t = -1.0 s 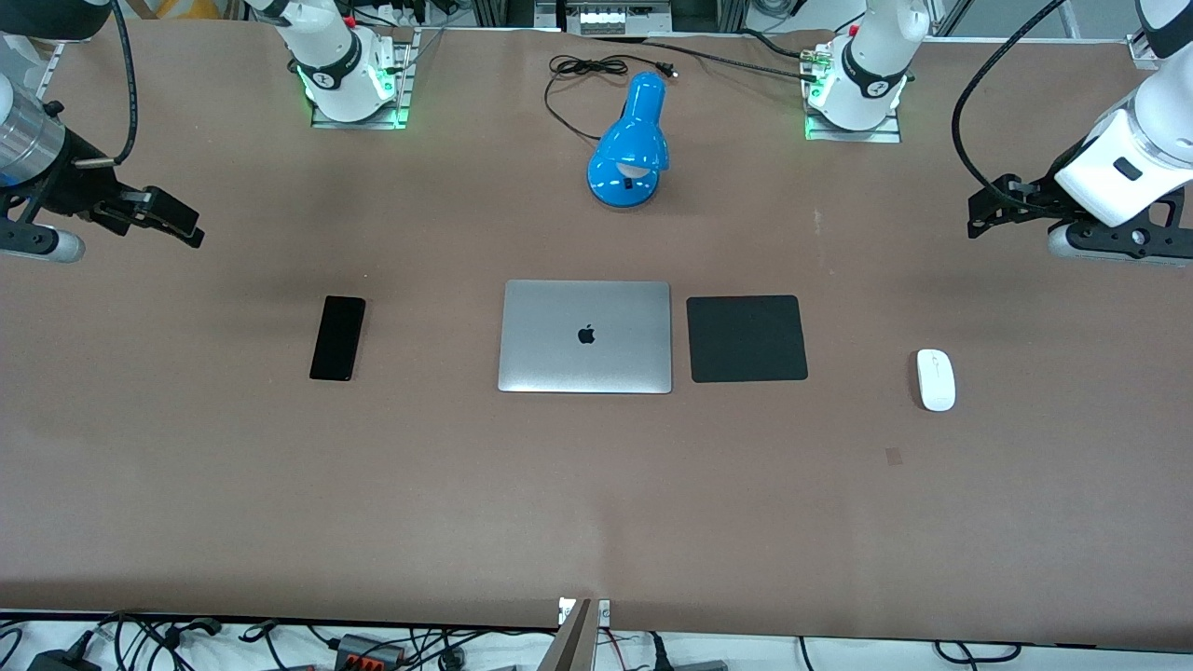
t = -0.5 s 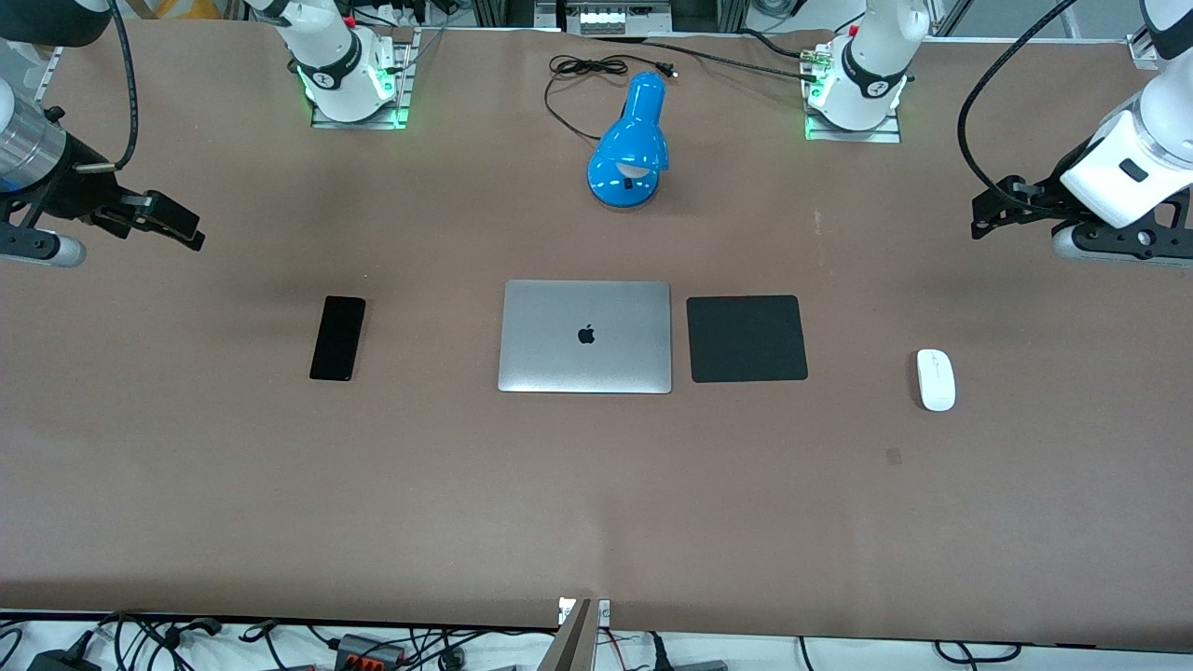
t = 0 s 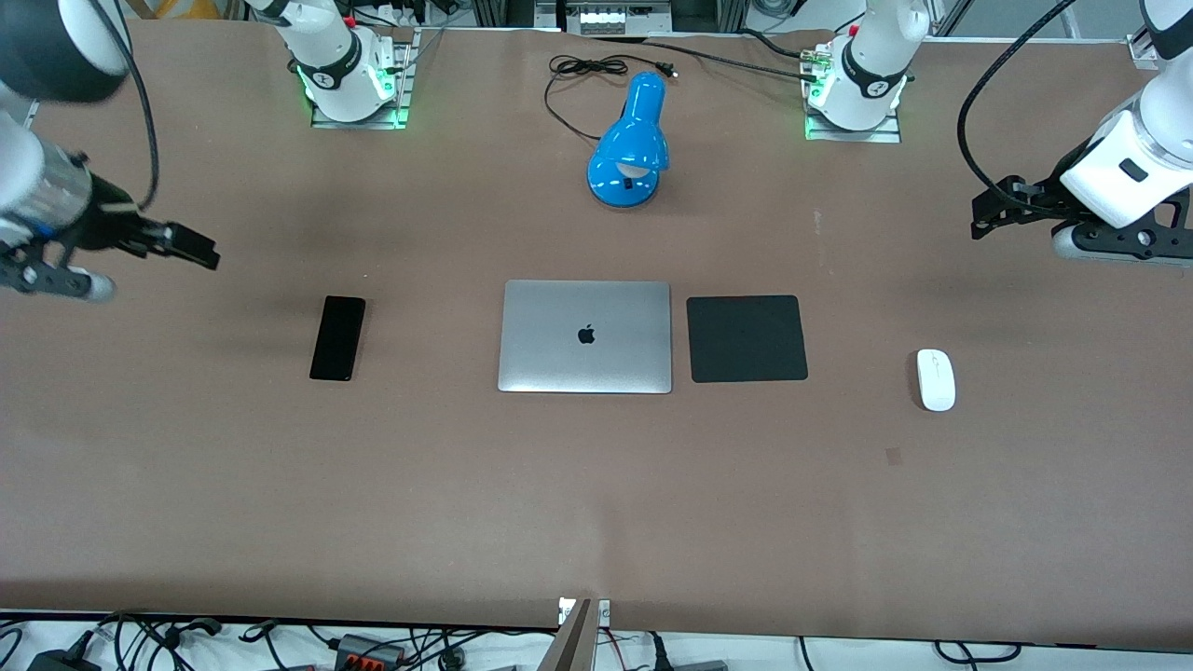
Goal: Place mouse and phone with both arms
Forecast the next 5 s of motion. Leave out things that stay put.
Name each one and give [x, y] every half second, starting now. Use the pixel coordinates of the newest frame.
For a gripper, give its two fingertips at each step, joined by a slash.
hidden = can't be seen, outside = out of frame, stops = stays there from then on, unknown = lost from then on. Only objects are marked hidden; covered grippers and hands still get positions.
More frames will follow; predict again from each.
black smartphone: [337, 337] [337, 337] [337, 337] [337, 337] [337, 337] [338, 338] [340, 338] [349, 339] [390, 338] [431, 337] [440, 342]
white computer mouse: [936, 378] [936, 378] [936, 378] [936, 378] [936, 378] [936, 379] [937, 381] [924, 380] [854, 367] [785, 355] [759, 352]
robot's left gripper: [976, 233]/[1049, 239] [967, 242]/[1037, 247] [927, 305]/[986, 307] [931, 356]/[981, 356] [914, 379]/[962, 382] [908, 374]/[955, 377] [917, 375]/[949, 377] [920, 380]/[950, 383] [873, 354]/[905, 355] [766, 348]/[797, 347] [740, 348]/[770, 346]
robot's right gripper: [149, 252]/[213, 262] [187, 300]/[244, 309] [290, 337]/[338, 348] [304, 337]/[351, 347] [311, 337]/[356, 347] [314, 337]/[359, 347] [316, 336]/[360, 346] [325, 338]/[361, 345] [394, 340]/[433, 339] [414, 340]/[452, 341] [421, 344]/[459, 346]

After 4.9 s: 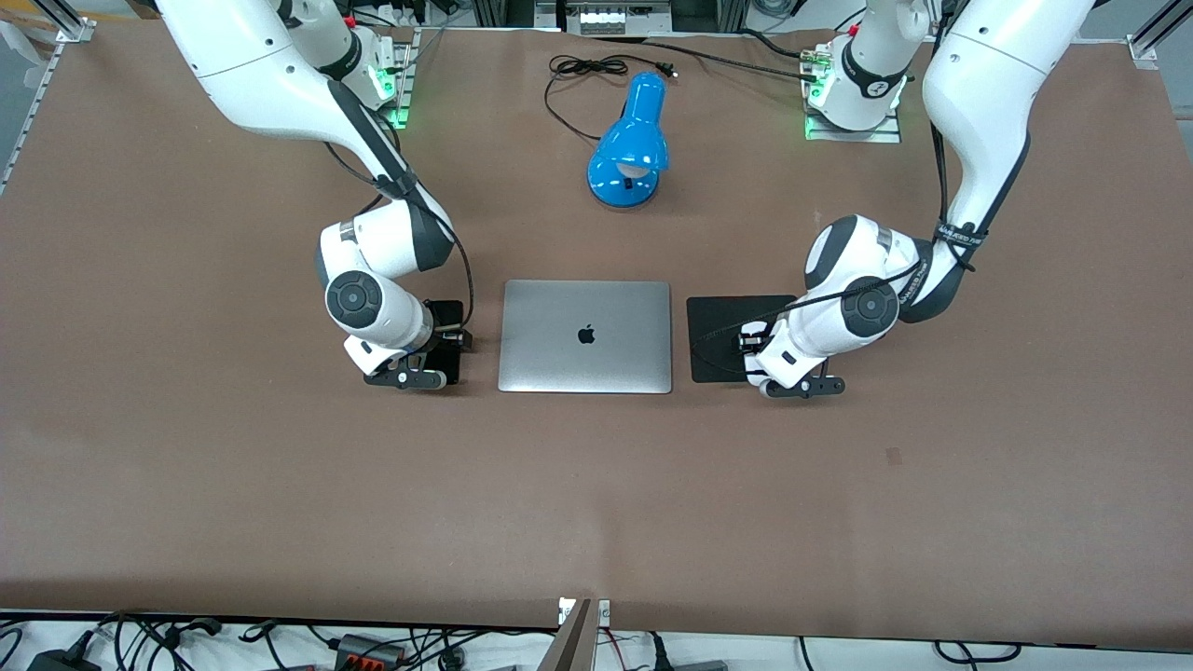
robot's left gripper: [741, 350]/[771, 348] [740, 345]/[771, 345] [732, 342]/[762, 342] [726, 343]/[769, 342] [741, 342]/[790, 340] [814, 319]/[875, 316] [864, 274]/[935, 271] [885, 292]/[957, 289] [975, 302]/[1044, 296] [1001, 272]/[1072, 269] [1001, 266]/[1075, 274]
robot's right gripper: [421, 343]/[459, 345] [419, 345]/[464, 350] [377, 339]/[429, 347] [250, 272]/[309, 290] [187, 219]/[251, 241] [170, 234]/[234, 256] [163, 237]/[231, 252] [143, 232]/[211, 247] [93, 229]/[162, 240] [99, 230]/[169, 241] [105, 234]/[175, 243]

